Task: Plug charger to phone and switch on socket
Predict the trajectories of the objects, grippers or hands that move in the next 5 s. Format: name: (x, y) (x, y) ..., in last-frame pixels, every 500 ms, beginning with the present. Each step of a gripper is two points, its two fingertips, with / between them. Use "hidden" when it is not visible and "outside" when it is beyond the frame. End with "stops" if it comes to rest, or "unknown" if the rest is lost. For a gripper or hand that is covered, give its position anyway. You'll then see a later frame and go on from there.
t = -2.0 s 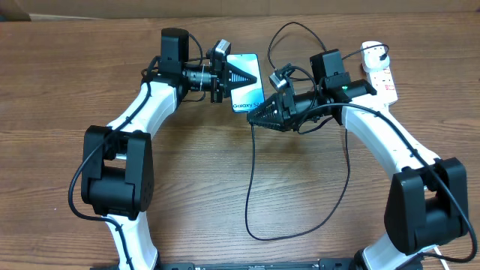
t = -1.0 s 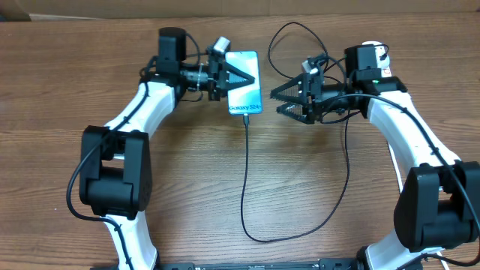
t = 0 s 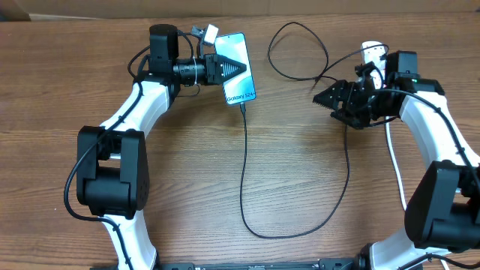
blue Galaxy smartphone: (235, 68) (236, 73) (238, 77) (241, 78) (243, 79) stops
robot's left gripper: (244, 67)/(244, 67) (245, 72)/(245, 72) (247, 75)/(247, 75) (248, 76)/(248, 76) (252, 78)/(252, 77) stops
robot's right gripper: (316, 101)/(331, 114) (292, 114)/(300, 125) (269, 114)/(273, 119) (258, 114)/(262, 120) (255, 114)/(258, 121) (248, 121)/(251, 125) (248, 119)/(251, 123) (254, 116)/(255, 118) stops

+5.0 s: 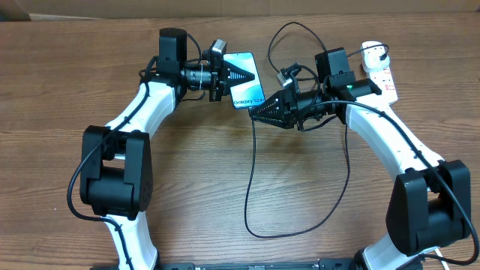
blue Galaxy smartphone: (245, 80) (244, 80) (244, 80) (243, 80) (242, 81) (245, 84) (249, 86) (243, 88) (236, 92) (243, 90) (251, 96)
robot's left gripper: (253, 79)/(254, 79) (254, 79)/(254, 79) (254, 79)/(254, 79) (252, 80)/(252, 80) (252, 80)/(252, 80) (252, 80)/(252, 80) (262, 88)/(262, 87) (248, 79)/(248, 79) (238, 92)/(238, 92) (250, 84)/(250, 84) (259, 96)/(259, 96)
robot's right gripper: (254, 116)/(255, 118) (251, 116)/(251, 117) (250, 116)/(250, 116) (248, 115)/(248, 115) (248, 116)/(248, 116) (247, 115)/(248, 116) (244, 105)/(252, 121) (287, 89)/(293, 111) (324, 86)/(330, 107) (324, 90)/(331, 110) (324, 93)/(332, 113)

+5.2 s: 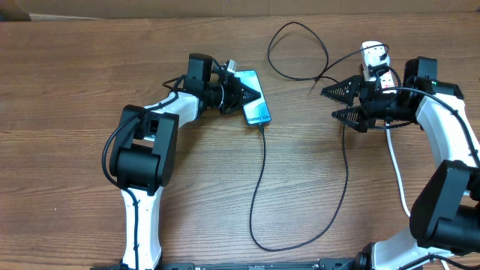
blue Galaxy smartphone: (253, 97) (253, 102) (248, 101) (244, 100) (241, 100) stops
robot's left gripper: (259, 96)/(259, 96) (257, 103)/(260, 100) (253, 101)/(256, 97) (244, 101)/(249, 96) (234, 102)/(240, 97) (217, 98)/(225, 94) (209, 96)/(214, 93) (184, 82)/(213, 72) (179, 87)/(211, 76) stops
robot's right gripper: (324, 94)/(332, 113) (323, 96)/(332, 115) (323, 96)/(332, 115) (323, 96)/(333, 115) (323, 97)/(333, 116) (323, 97)/(333, 116) (324, 98)/(335, 117) (354, 84)/(376, 99) (407, 65)/(407, 65) (403, 64)/(411, 68) (392, 60)/(421, 76)

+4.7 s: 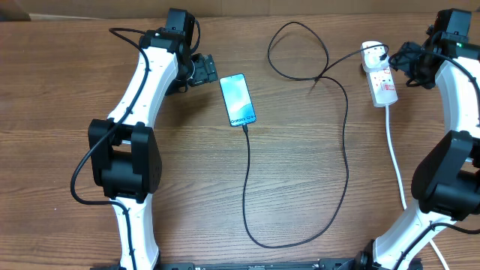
robot's right gripper: (395, 62)/(416, 74) (389, 66)/(420, 82) (388, 71)/(419, 86) (390, 70)/(418, 88) (390, 69)/(416, 89) (392, 66)/(417, 87) (387, 72)/(413, 92) stops

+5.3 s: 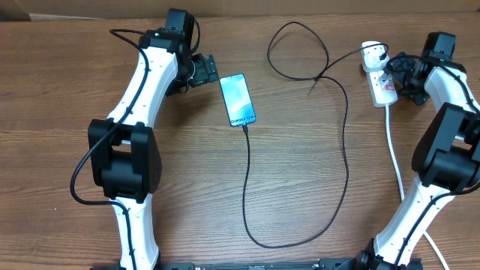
robot's right gripper: (388, 70)/(411, 92) (388, 70)/(410, 92) (385, 72)/(409, 93) (385, 72)/(410, 93) (427, 42)/(459, 69) (443, 78)/(478, 112) (420, 132)/(457, 166) (412, 141)/(448, 174) (412, 130)/(449, 160) (381, 125)/(426, 132) (365, 134)/(408, 134)

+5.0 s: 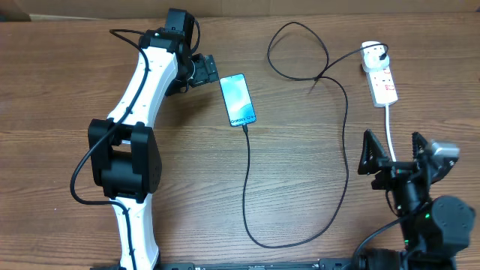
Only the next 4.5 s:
robot's left gripper: (181, 89)/(213, 78) (181, 89)/(213, 78) (181, 89)/(213, 78) (181, 89)/(213, 78) (181, 89)/(213, 78) (181, 89)/(213, 78) (181, 89)/(213, 78) (181, 89)/(213, 78) (176, 97)/(209, 89) (168, 91)/(204, 88)
robot's right gripper: (365, 134)/(408, 134) (349, 147)/(393, 141) (347, 148)/(390, 142) (348, 148)/(391, 143) (350, 149)/(391, 146) (357, 149)/(397, 151) stops

